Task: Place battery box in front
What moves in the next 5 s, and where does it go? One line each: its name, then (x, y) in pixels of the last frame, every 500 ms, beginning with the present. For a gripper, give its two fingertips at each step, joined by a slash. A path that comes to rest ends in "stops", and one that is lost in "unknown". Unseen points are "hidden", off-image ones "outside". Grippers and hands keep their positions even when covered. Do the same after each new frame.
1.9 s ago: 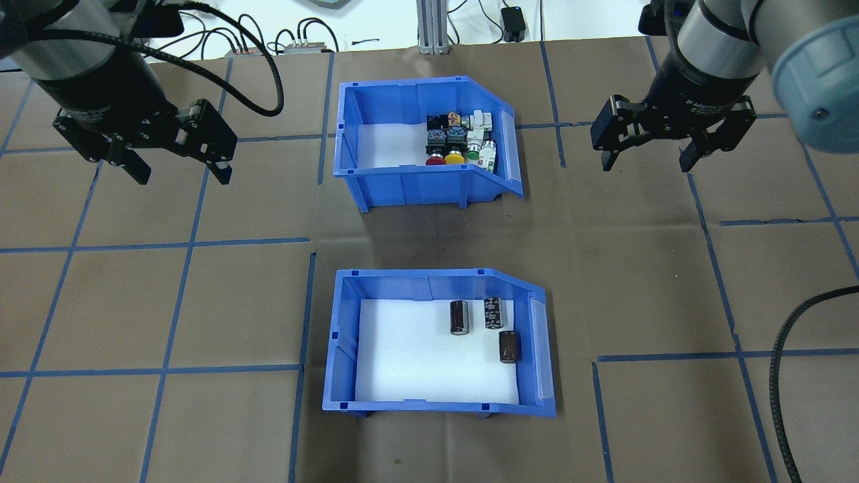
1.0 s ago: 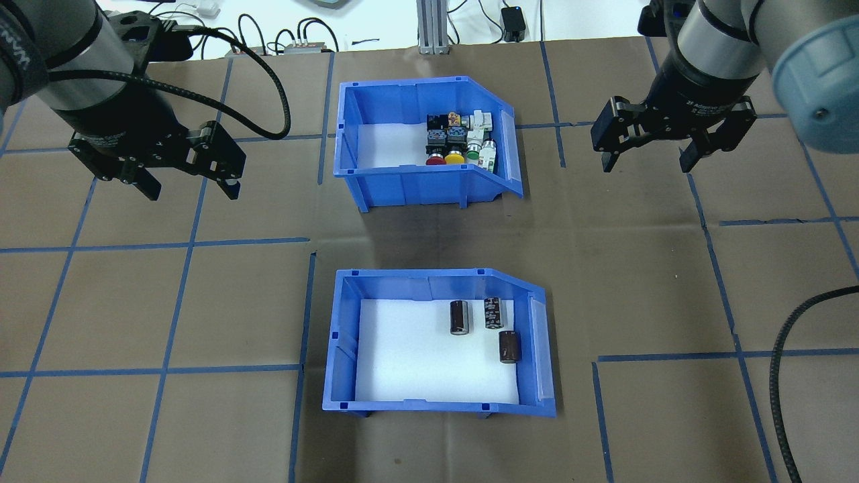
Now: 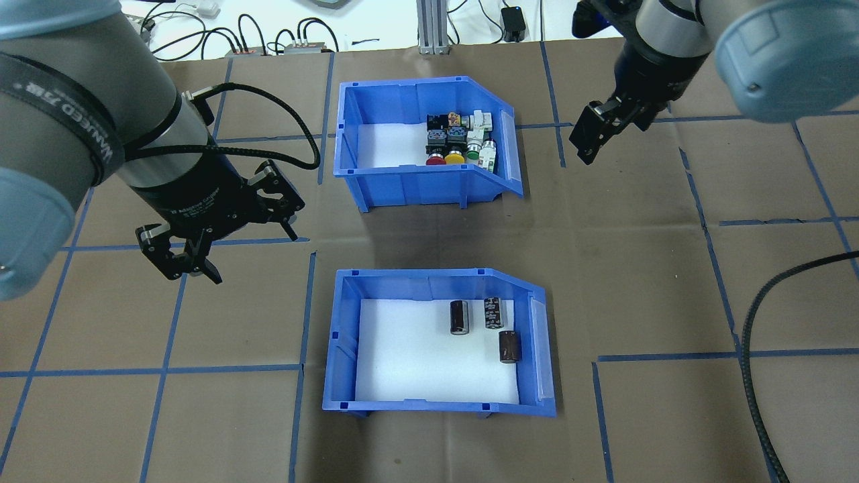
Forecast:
blue bin with black batteries: (438, 342) (438, 342) (438, 342) (438, 342) (438, 342) (438, 342) (438, 342) (438, 342) (438, 342) (435, 339) (410, 310)
blue bin with push buttons: (425, 142) (425, 142) (425, 142) (425, 142) (425, 142) (425, 142) (428, 137) (461, 116) (566, 104) (663, 122) (687, 169)
robot's left gripper: (221, 278)/(290, 238) (260, 369)/(300, 297) (301, 448)/(313, 368) (349, 457)/(357, 382) (373, 441)/(379, 371) (399, 438)/(404, 369) (409, 455)/(413, 386) (416, 453)/(417, 388) (418, 431)/(418, 417) (424, 409)/(424, 409) (405, 378)/(405, 378)
robot's right gripper: (583, 157)/(634, 126) (514, 138)/(542, 92) (444, 147)/(455, 99) (393, 187)/(396, 140) (398, 200)/(398, 155) (405, 189)/(405, 175) (408, 172)/(408, 170) (445, 143)/(445, 141) (564, 123)/(564, 121) (674, 150)/(674, 147) (709, 208)/(708, 206)

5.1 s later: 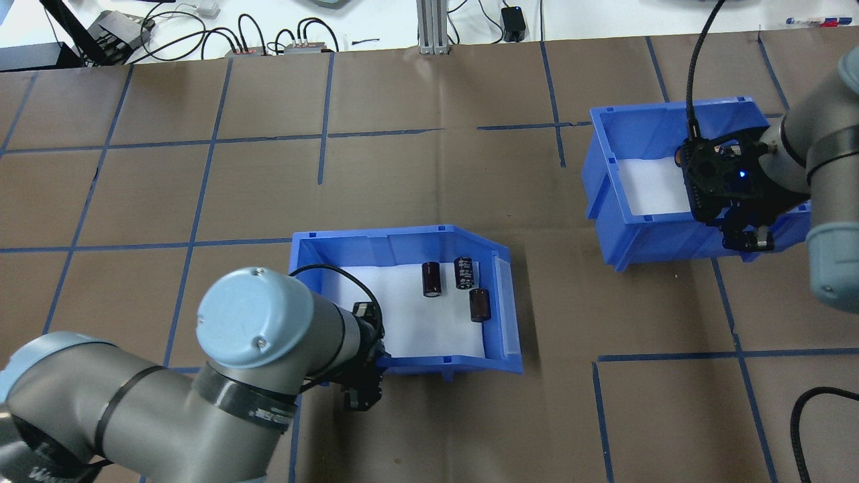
blue bin with black batteries: (403, 302) (337, 259) (324, 186) (376, 121) (442, 106) (460, 117) (450, 136) (450, 144) stops
blue bin with push buttons: (694, 182) (688, 192) (685, 184) (687, 187) (687, 194) (687, 197) (687, 204) (686, 228) (657, 260) (617, 282) (584, 299)
robot's left gripper: (385, 366)/(385, 366) (300, 319)/(300, 319) (279, 221)/(279, 221) (357, 153)/(358, 153) (430, 137)/(431, 129) (450, 153)/(450, 129) (439, 154)/(439, 113) (370, 130)/(382, 85) (259, 115)/(305, 76) (207, 98)/(274, 89) (194, 147)/(263, 149)
robot's right gripper: (710, 224)/(710, 221) (705, 242)/(704, 239) (705, 226)/(704, 224) (708, 228)/(708, 225) (706, 238)/(705, 235) (707, 241)/(706, 238) (707, 246)/(706, 243) (707, 273)/(706, 271) (680, 312)/(679, 309) (625, 334)/(624, 331) (582, 357)/(582, 354)

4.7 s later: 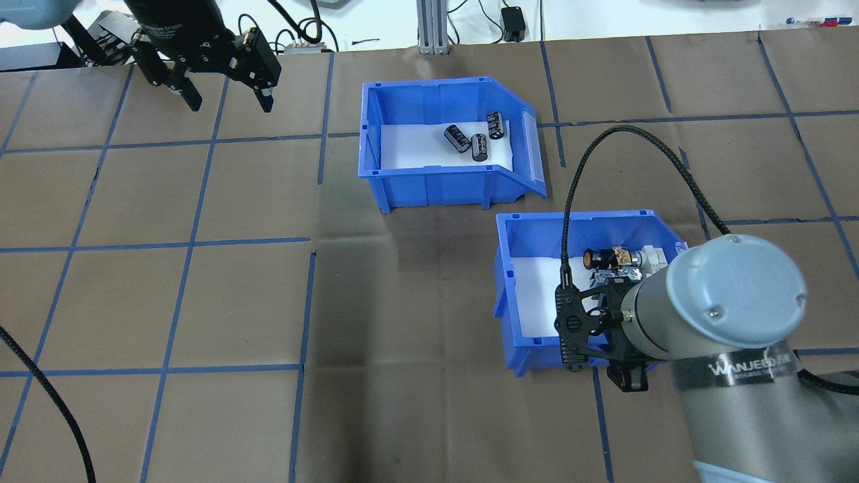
blue bin with push buttons: (597, 291) (573, 303) (548, 300) (512, 292) (498, 295) (488, 300) stops
robot's left gripper: (200, 108)/(267, 110) (192, 179)/(262, 179) (181, 189)/(253, 188) stops
robot's right gripper: (603, 345)/(603, 342) (570, 362)/(570, 359) (541, 358)/(541, 355) (498, 352)/(498, 349) (477, 357)/(476, 344) (474, 386)/(473, 323) (478, 381)/(477, 317) (490, 365)/(495, 297) (527, 288)/(556, 226) (578, 185)/(643, 154) (585, 147)/(656, 137)

